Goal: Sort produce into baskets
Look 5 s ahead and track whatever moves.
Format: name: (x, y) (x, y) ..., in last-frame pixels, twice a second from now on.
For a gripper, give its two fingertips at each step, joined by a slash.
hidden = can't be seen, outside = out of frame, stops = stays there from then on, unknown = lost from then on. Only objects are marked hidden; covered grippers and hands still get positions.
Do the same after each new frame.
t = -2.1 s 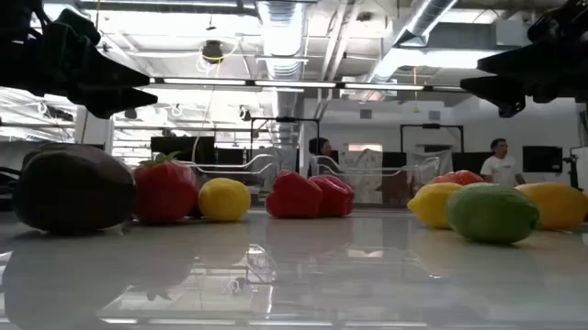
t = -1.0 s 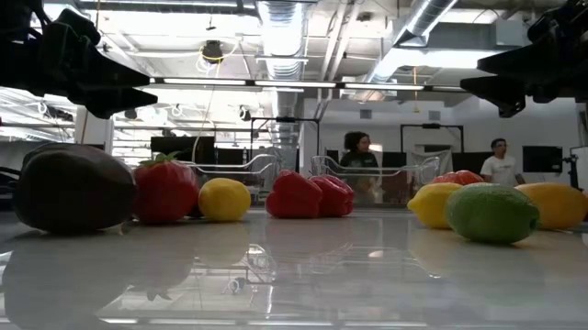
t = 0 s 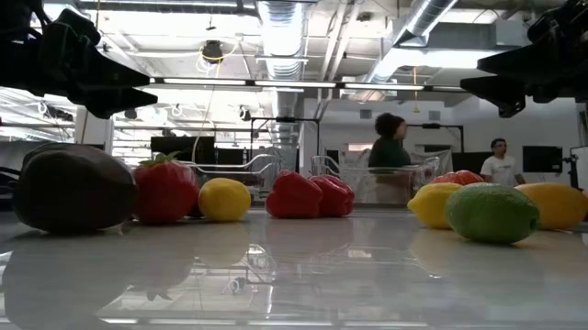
robot's left gripper: (156, 101)/(149, 85) (157, 92)/(155, 73) (157, 92)/(157, 64) (152, 41)/outside (173, 100)/(152, 65) (126, 163)/(103, 158) (130, 178)/(115, 180) (130, 191)/(98, 198) (120, 203)/(93, 209) (150, 175)/(137, 178) (209, 138)/(209, 146)
robot's right gripper: (477, 69)/(460, 90) (477, 69)/(460, 90) (477, 69)/(460, 90) (477, 63)/(460, 85) (474, 35)/(459, 64) (433, 29)/(428, 50) (399, 12)/(395, 35) (401, 8)/(394, 32) stops

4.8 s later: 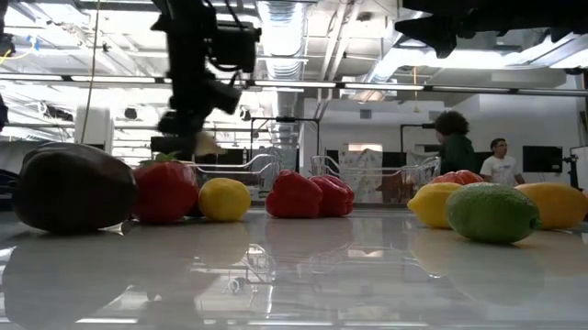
beige garlic bulb: (206, 145) hidden hidden hidden hidden (221, 194) (221, 194) (221, 194) (221, 194) (207, 195) (203, 195)
purple sweet potato: (186, 204) (186, 204) (186, 204) (186, 204) (187, 204) (190, 204) (216, 161) (234, 126) (220, 139) (218, 187) (219, 198)
yellow lemon: (224, 200) (224, 200) (224, 200) (224, 200) (228, 200) (236, 200) stops
robot's left gripper: (198, 145)/(194, 153) (205, 138)/(207, 150) (224, 149)/(220, 141) (222, 154)/(223, 149) (203, 195)/(205, 191) (196, 206)/(195, 208) (225, 165)/(225, 165) (239, 122)/(241, 128) (225, 135)/(228, 140) (226, 135)/(227, 132) (248, 158)/(242, 160)

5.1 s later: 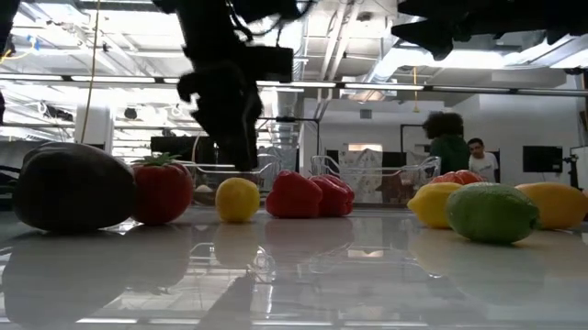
yellow lemon: (237, 200) (236, 195) (257, 151) (271, 106) (312, 113) (347, 157) (365, 197) stops
red bell pepper: (294, 195) (294, 195) (294, 195) (294, 195) (294, 195) (294, 195) (294, 195) (294, 195) (288, 183) (273, 153) (258, 123)
robot's left gripper: (258, 171)/(250, 176) (233, 207)/(216, 218) (253, 158)/(247, 164) (248, 115)/(253, 120) (318, 127)/(328, 128) (329, 134)/(344, 136) (308, 152)/(308, 157) (304, 164)/(304, 170) (285, 187)/(284, 194) (293, 172)/(294, 176) (258, 104)/(265, 111)
robot's right gripper: (398, 10)/(391, 34) (394, 16)/(388, 39) (394, 16)/(388, 39) (394, 16)/(388, 39) (391, 13)/(390, 34) (403, 5)/(399, 26) outside/(411, 17) stops

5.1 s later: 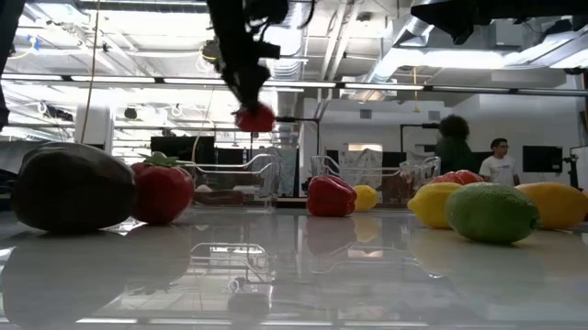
red bell pepper: (254, 117) (252, 146) (249, 174) (247, 192) stops
red bell pepper: (330, 196) (330, 196) (330, 196) (327, 196) (306, 196) (301, 154) (234, 171) (180, 184) stops
red tomato with green stem: (160, 192) (160, 192) (160, 192) (160, 192) (160, 192) (160, 192) (160, 192) (157, 192) (143, 191) (130, 191) (150, 191)
robot's left gripper: (245, 109)/(253, 116) (276, 116)/(286, 116) (337, 147)/(334, 157) (335, 180)/(329, 192) (313, 186)/(307, 197) (306, 140)/(303, 149) (243, 102)/(252, 113) (251, 124)/(257, 116) (208, 132)/(188, 135) (169, 186)/(147, 193) (163, 162)/(139, 159)

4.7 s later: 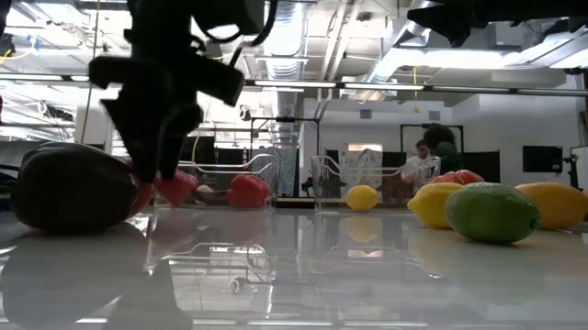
yellow lemon: (362, 198) (362, 198) (362, 198) (362, 198) (362, 198) (362, 198) (362, 198) (377, 198) (394, 197) (403, 198) (408, 198)
red tomato with green stem: (124, 191) (168, 191) (198, 191) (171, 191) (156, 191) (171, 190) (155, 190) (153, 191) (157, 192) stops
dark avocado: (74, 188) (74, 188) (74, 188) (93, 178) (160, 162) (302, 128) (333, 115) (338, 153) (341, 193) (344, 193) (345, 193)
robot's left gripper: (169, 180)/(150, 183) (133, 146)/(103, 127) (126, 155)/(102, 153) (85, 191)/(50, 198) (181, 161)/(171, 162) (319, 128)/(333, 125) (327, 110)/(342, 102) (339, 124)/(358, 119) (338, 81)/(352, 77) (281, 53)/(287, 38) outside
robot's right gripper: outside/(407, 18) outside/(407, 19) outside/(407, 11) outside/(407, 11) outside/(407, 10) outside/(408, 11) outside/(406, 17) outside/(407, 17) (415, 13)/(411, 38) (437, 116)/(428, 128) (434, 195)/(429, 194)

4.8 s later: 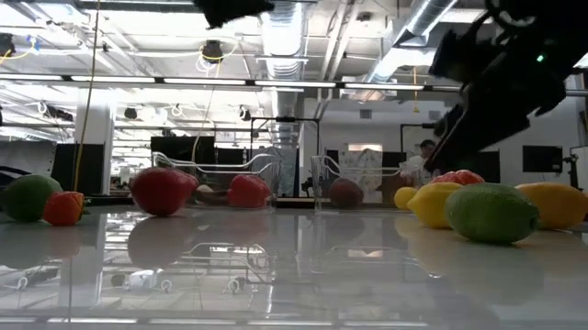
yellow lemon: (440, 205) (423, 182) (405, 159) (388, 137) (379, 197) stops
yellow-orange mango: (547, 205) (547, 205) (547, 205) (547, 205) (547, 205) (547, 205) (547, 205) (538, 204) (406, 105) (407, 138) (407, 171)
robot's left gripper: (276, 9)/outside (270, 24)/(274, 12) (256, 35)/(263, 19) (254, 43)/(262, 28) (249, 16)/outside outside outside outside outside outside outside
robot's right gripper: (432, 162)/(426, 169) (436, 210)/(432, 206) (368, 133)/(376, 138) (375, 140)/(385, 139) (384, 124)/(395, 129) (465, 135)/(471, 140) (546, 196)/(539, 185) (537, 213)/(534, 203) (398, 110)/(409, 113) (381, 148)/(393, 147) (413, 128)/(418, 126)

